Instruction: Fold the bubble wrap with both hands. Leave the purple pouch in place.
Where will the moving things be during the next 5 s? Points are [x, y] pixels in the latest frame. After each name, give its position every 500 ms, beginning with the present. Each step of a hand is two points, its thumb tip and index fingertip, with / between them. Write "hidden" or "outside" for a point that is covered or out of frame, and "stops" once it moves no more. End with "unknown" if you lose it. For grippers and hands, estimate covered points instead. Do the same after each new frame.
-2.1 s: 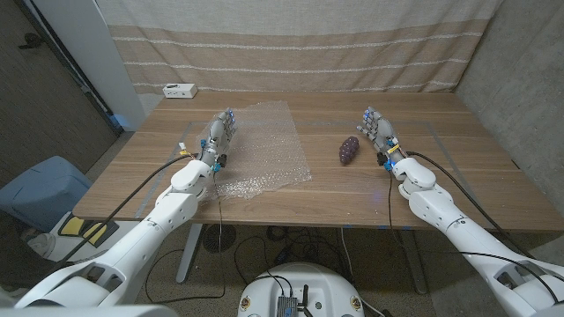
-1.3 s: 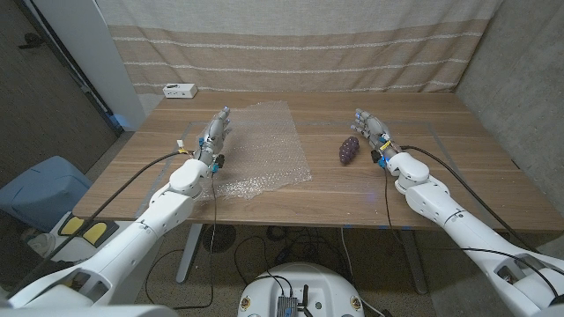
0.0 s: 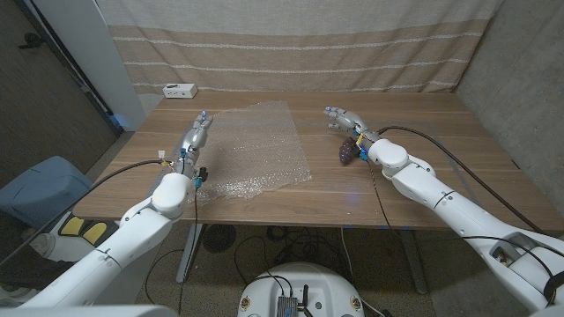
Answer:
left robot hand: [211, 118]/[204, 113] [210, 122]/[202, 115] [209, 124]/[200, 118] [209, 127]/[199, 121] [209, 133]/[198, 124] [211, 140]/[198, 129] [214, 151]/[200, 137] [216, 165]/[203, 145] [216, 176]/[206, 151] [213, 181]/[206, 155] [212, 183]/[205, 157]
right robot hand: [329, 126]/[325, 110] [323, 129]/[316, 115] [318, 131]/[311, 122] [309, 133]/[306, 124] [302, 138]/[302, 128] [300, 146]/[299, 135] [300, 156]/[298, 143] [300, 165]/[298, 152] [301, 172]/[298, 158] [301, 177]/[297, 163] [300, 180]/[294, 166]

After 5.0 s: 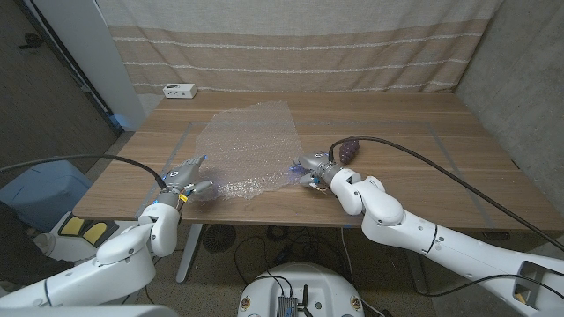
clear bubble wrap sheet: [250, 151] [249, 151] [248, 150] [247, 147] [247, 145] [247, 144] [247, 142] [246, 141] [252, 137] [254, 137] [249, 138]
left robot hand: [212, 183]/[205, 157] [213, 184]/[205, 157] [214, 185]/[205, 157] [218, 188]/[209, 158] [221, 190]/[213, 157] [225, 188]/[221, 159] [226, 185]/[228, 169] [224, 181]/[224, 176] [219, 167]/[221, 163] [222, 163]/[226, 157] [221, 159]/[225, 154]
right robot hand: [300, 180]/[294, 166] [299, 177]/[295, 168] [296, 172]/[293, 165] [294, 158]/[293, 151] [294, 150]/[293, 143] [292, 143]/[290, 137] [292, 139]/[291, 133] [297, 141]/[295, 135] [306, 144]/[303, 138] [308, 138]/[305, 132] [304, 132]/[301, 126]

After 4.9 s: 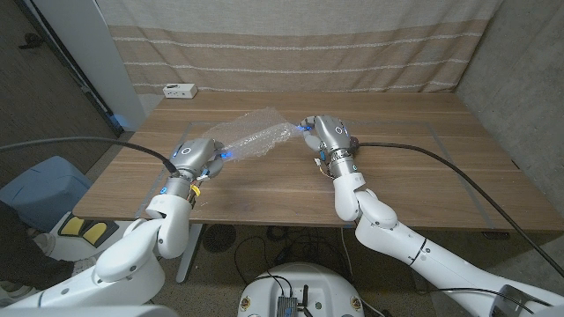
clear bubble wrap sheet: [249, 137] [248, 143] [246, 148] [244, 147] [244, 143] [241, 136] [237, 131] [235, 133] [233, 135] [231, 136] [227, 136]
left robot hand: [221, 158]/[226, 153] [219, 163]/[221, 158] [217, 165]/[220, 158] [209, 157]/[212, 150] [204, 145]/[206, 139] [200, 134]/[203, 127] [196, 126]/[200, 120] [195, 126]/[198, 120] [194, 126]/[196, 120] [193, 126]/[192, 119] [191, 126]/[178, 113]
right robot hand: [304, 133]/[301, 127] [305, 129]/[301, 122] [305, 124]/[300, 117] [297, 114]/[293, 107] [289, 104]/[284, 97] [282, 93]/[277, 87] [277, 88]/[271, 83] [276, 95]/[271, 90] [276, 102]/[271, 98] stops

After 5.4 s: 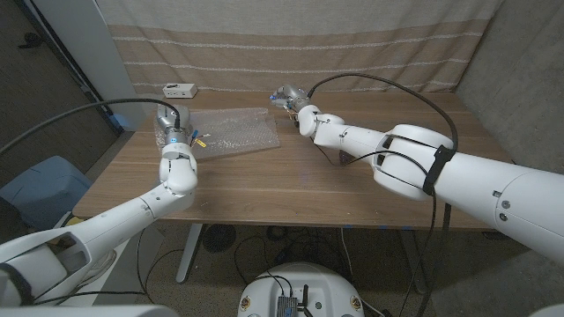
left robot hand: [189, 126]/[167, 108] [193, 117]/[172, 92] [199, 121]/[182, 92] [206, 127]/[193, 111] [208, 134]/[198, 126] [207, 142]/[196, 134] [207, 148]/[196, 141] [210, 150]/[201, 144] [213, 150]/[204, 144] [213, 149]/[202, 138] [211, 149]/[197, 136]
right robot hand: [276, 104]/[271, 97] [278, 102]/[274, 95] [278, 104]/[273, 98] [272, 113]/[268, 108] [261, 121]/[257, 117] [251, 131]/[248, 127] [244, 142]/[241, 138] [248, 151]/[245, 145] [248, 152]/[246, 147] [252, 151]/[249, 146] [255, 151]/[252, 145]

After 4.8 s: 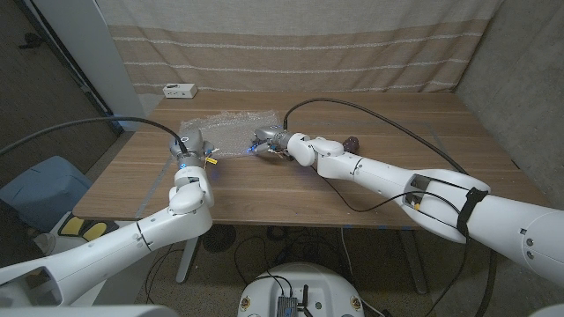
clear bubble wrap sheet: [230, 136] [233, 136] [233, 136] [236, 136] [241, 137] [241, 137] [241, 137] [241, 136] [236, 135] stops
left robot hand: [213, 148]/[200, 135] [207, 151]/[193, 137] [211, 151]/[196, 145] [212, 148]/[198, 141] [216, 147]/[201, 135] [219, 141]/[204, 123] [221, 146]/[208, 127] [221, 148]/[209, 129] [221, 149]/[210, 130] [226, 152]/[215, 134] [231, 158]/[227, 141]
right robot hand: [254, 151]/[251, 145] [256, 151]/[254, 145] [256, 149]/[255, 144] [257, 146]/[254, 137] [257, 142]/[252, 129] [260, 146]/[256, 128] [267, 150]/[258, 133] [271, 153]/[262, 136] stops

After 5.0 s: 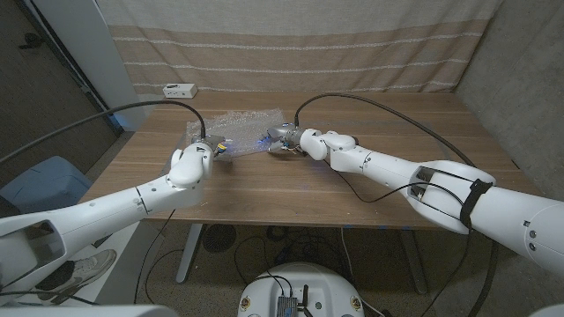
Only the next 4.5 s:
clear bubble wrap sheet: [235, 135] [233, 134] [233, 133] [235, 130] [240, 126] [245, 122] [251, 118] [256, 115] stops
left robot hand: [231, 158]/[227, 141] [229, 155]/[226, 144] [222, 150]/[219, 142] [224, 144]/[223, 134] [234, 135]/[233, 122] [243, 127]/[245, 112] [251, 122]/[256, 107] [261, 120]/[266, 107] [266, 122]/[271, 110] [268, 118]/[273, 105]

